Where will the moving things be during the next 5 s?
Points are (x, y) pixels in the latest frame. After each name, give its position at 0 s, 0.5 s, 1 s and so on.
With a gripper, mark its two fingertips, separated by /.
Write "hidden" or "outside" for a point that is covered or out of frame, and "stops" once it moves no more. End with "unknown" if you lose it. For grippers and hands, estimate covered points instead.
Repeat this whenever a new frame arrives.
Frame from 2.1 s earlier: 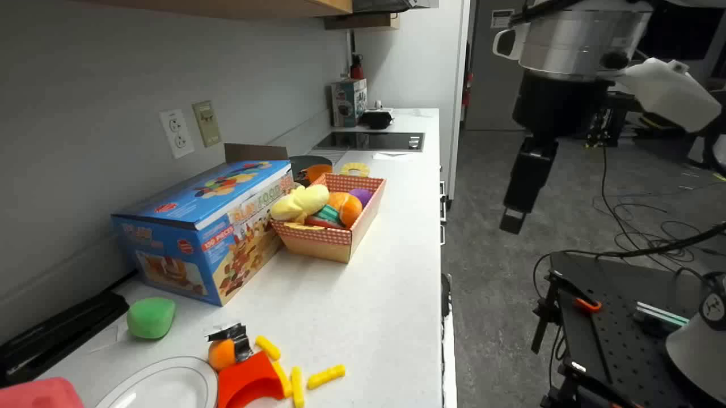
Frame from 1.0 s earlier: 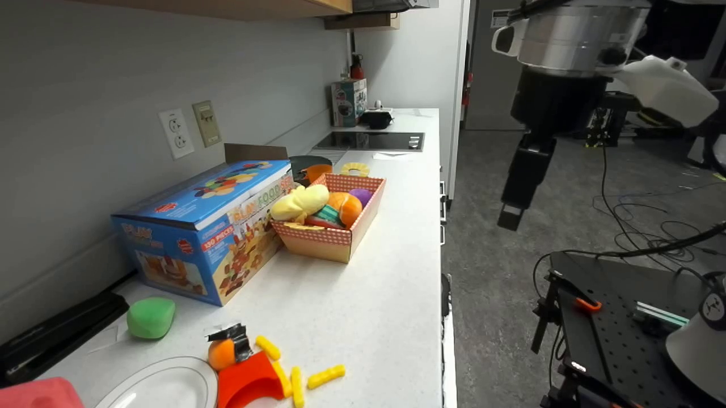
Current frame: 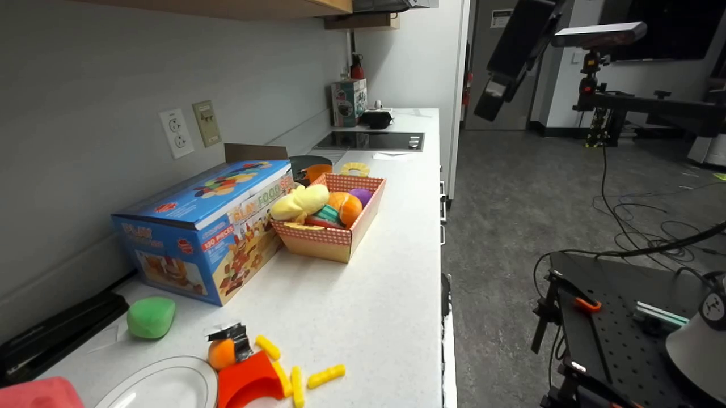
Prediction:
black robot gripper: (482, 119)/(488, 116) (460, 16)/(464, 14) outside outside outside outside outside outside outside outside outside

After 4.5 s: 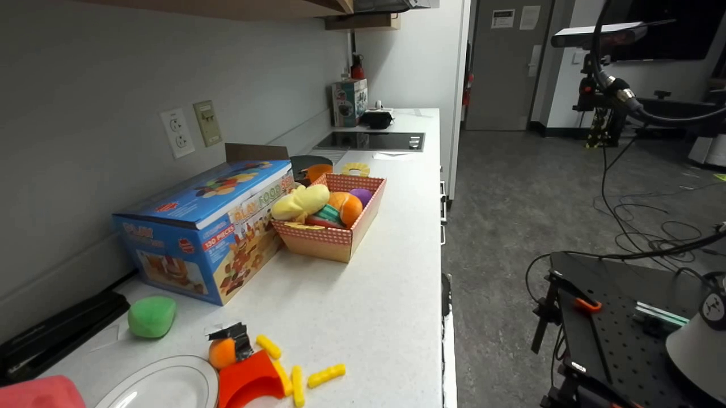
wooden cabinet door: (344, 5) (347, 5) (350, 5) (353, 5) (358, 5) (364, 5) (373, 5) (379, 5) stops

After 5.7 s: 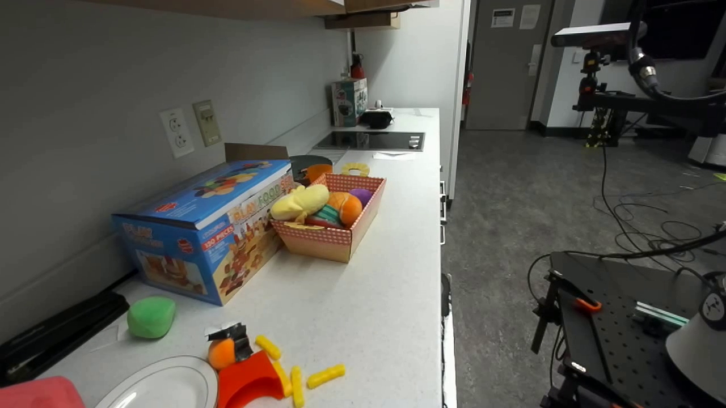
wooden cabinet door: (383, 5) (394, 5) (402, 5) (403, 5) (405, 5) (413, 4) (421, 3) stops

